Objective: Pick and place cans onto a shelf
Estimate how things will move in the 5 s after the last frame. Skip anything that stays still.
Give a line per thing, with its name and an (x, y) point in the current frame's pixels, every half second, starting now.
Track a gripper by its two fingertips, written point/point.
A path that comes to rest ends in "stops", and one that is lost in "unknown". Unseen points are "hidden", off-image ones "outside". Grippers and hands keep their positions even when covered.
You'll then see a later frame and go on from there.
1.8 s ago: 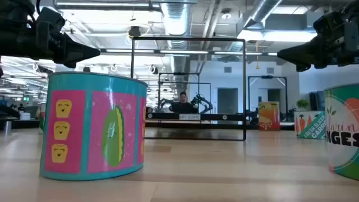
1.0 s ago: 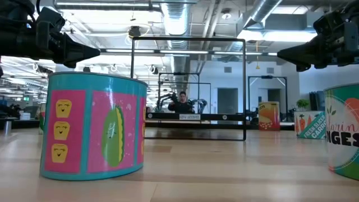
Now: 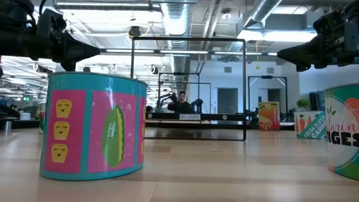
yellow and silver can: hidden hidden hidden hidden hidden hidden hidden (165, 87) (168, 94) (167, 98) (169, 100)
robot's left gripper: (99, 53)/(99, 53) (104, 54)/(104, 54) (110, 75)/(110, 75) (111, 92)/(112, 93) (105, 101)/(106, 103) (108, 100)/(108, 100) (142, 70)/(142, 70) (168, 74)/(168, 74) (173, 82)/(173, 82) (171, 84)/(171, 84) (173, 87)/(173, 87)

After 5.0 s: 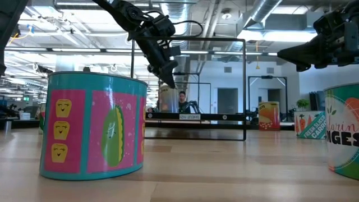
robot's left gripper: (173, 87)/(173, 87) (173, 87)/(173, 88) (174, 82)/(175, 82) (174, 68)/(174, 68) (152, 59)/(152, 59) (140, 63)/(140, 63) (135, 58)/(135, 58) (134, 55)/(134, 55) (130, 57)/(130, 57) stops
robot's right gripper: (281, 54)/(278, 56) (281, 54)/(278, 56) (281, 54)/(278, 56) (281, 54)/(278, 56) (281, 54)/(278, 56) (281, 54)/(278, 55) (281, 52)/(278, 54) (273, 57)/(273, 58) (269, 72)/(269, 72) (265, 90)/(270, 89) (265, 102)/(269, 100)

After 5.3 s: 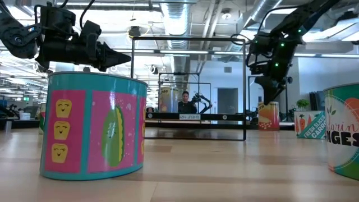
red and yellow corn can: (269, 116) (267, 116) (263, 115) (258, 115) (256, 116) (256, 116) (255, 115) (248, 107) (207, 77) (180, 88) (171, 92)
robot's right gripper: (265, 105)/(268, 104) (261, 103)/(261, 103) (260, 103)/(260, 103) (250, 95)/(250, 95) (249, 100)/(251, 101) (259, 98)/(257, 97) (259, 103)/(258, 103) (250, 92)/(250, 92) (211, 61)/(211, 61) (181, 74)/(181, 74) (174, 77)/(174, 77)

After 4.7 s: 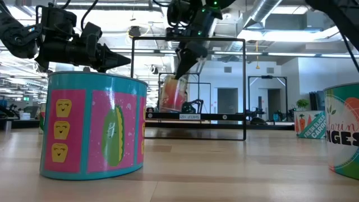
red and yellow corn can: (173, 93) (170, 92) (168, 91) (168, 91) (168, 92) (168, 96) stops
robot's right gripper: (177, 78)/(177, 78) (174, 77)/(174, 77) (172, 76)/(172, 76) (173, 76)/(173, 76) (173, 76)/(173, 76) (171, 84)/(171, 83) (169, 81)/(169, 80) (170, 76)/(169, 75) (180, 82)/(180, 82) (186, 60)/(186, 60) (220, 48)/(220, 48)

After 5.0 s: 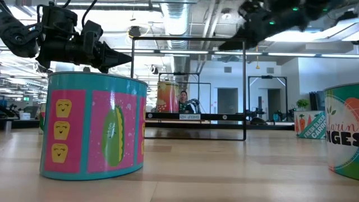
sliced carrots can: (311, 125) (311, 125) (311, 125) (312, 125) (312, 121) (286, 99) (231, 78) (190, 89) (172, 98) (171, 100) (171, 102)
robot's right gripper: (220, 48)/(220, 48) (264, 70)/(264, 70) (309, 91)/(307, 91) (322, 107)/(319, 106) (325, 119)/(323, 118) (289, 86)/(289, 86) (228, 59)/(227, 59) (197, 81)/(196, 81) (180, 91)/(179, 91) (177, 92)/(176, 91) (178, 92)/(175, 91)

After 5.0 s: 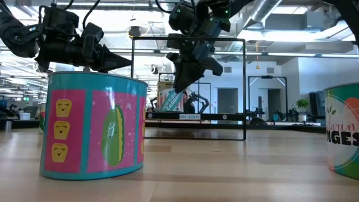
robot's left gripper: (131, 63)/(131, 63) (131, 63)/(131, 63) (130, 65)/(130, 65) (134, 61)/(134, 61) (134, 60)/(134, 60) (95, 69)/(95, 69) (60, 69)/(58, 67) (41, 67)/(40, 67) (54, 89)/(49, 86) (54, 110)/(48, 110) (96, 77)/(95, 77)
robot's right gripper: (178, 92)/(175, 91) (175, 91)/(171, 89) (188, 67)/(187, 67) (222, 50)/(222, 50) (244, 52)/(244, 53) (249, 46)/(248, 46) stops

